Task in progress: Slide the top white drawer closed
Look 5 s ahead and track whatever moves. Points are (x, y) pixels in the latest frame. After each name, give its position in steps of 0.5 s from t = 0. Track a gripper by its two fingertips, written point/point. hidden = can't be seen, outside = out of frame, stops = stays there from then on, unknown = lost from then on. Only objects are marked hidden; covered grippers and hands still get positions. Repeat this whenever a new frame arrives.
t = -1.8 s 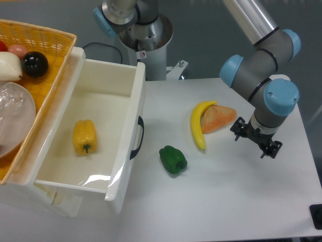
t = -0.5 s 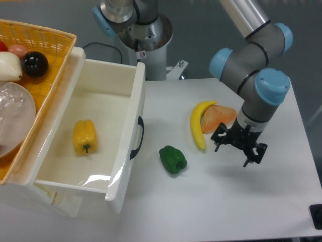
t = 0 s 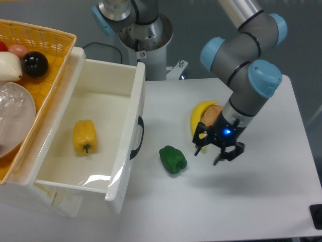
gripper: (216, 164)/(198, 155) (189, 150)/(180, 146) (182, 150)/(182, 150) (173, 150)/(173, 150) (163, 144)/(163, 144) (154, 143)/(154, 143) (150, 142)/(150, 142) (147, 141)/(147, 141) (146, 140)/(146, 140) (144, 139)/(144, 139) (142, 138)/(142, 138)

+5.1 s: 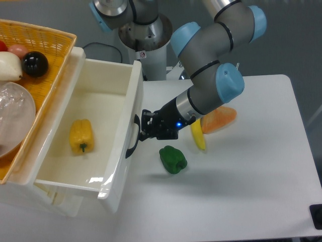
white drawer with black handle: (89, 130) (86, 130) (81, 130) (75, 129) (70, 128) (63, 127) (60, 127) (57, 128) (53, 127) (50, 127) (47, 126)
yellow bell pepper: (81, 136) (79, 136) (74, 136) (68, 134) (63, 133) (57, 132) (54, 132) (51, 132) (47, 131) (44, 131) (42, 131)
white drawer cabinet: (43, 134) (43, 134) (43, 134) (43, 134) (43, 134) (39, 133) (37, 133) stops
yellow wicker basket with contents: (26, 85) (26, 85) (26, 85) (26, 85) (26, 85) (22, 84) (20, 84) stops
gripper: (142, 138)/(142, 138) (139, 138)/(139, 138) (134, 137)/(134, 137) (127, 137)/(127, 137) (122, 133)/(122, 133) (114, 133)/(114, 133) (112, 133)/(112, 133) (110, 134)/(110, 134) (104, 133)/(104, 133) (100, 132)/(100, 132) (97, 132)/(97, 132)

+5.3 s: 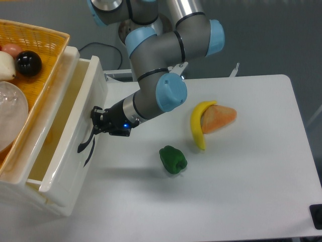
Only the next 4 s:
white drawer with black handle: (46, 126) (43, 126) (41, 126) (37, 125) (33, 125) stops
gripper: (96, 131)/(96, 131) (94, 131)/(94, 131) (92, 130)/(92, 130) (88, 130)/(88, 130) (84, 129)/(84, 129) (86, 133)/(85, 132) (151, 148)/(150, 148) (219, 141)/(213, 138) (263, 143)/(237, 130)

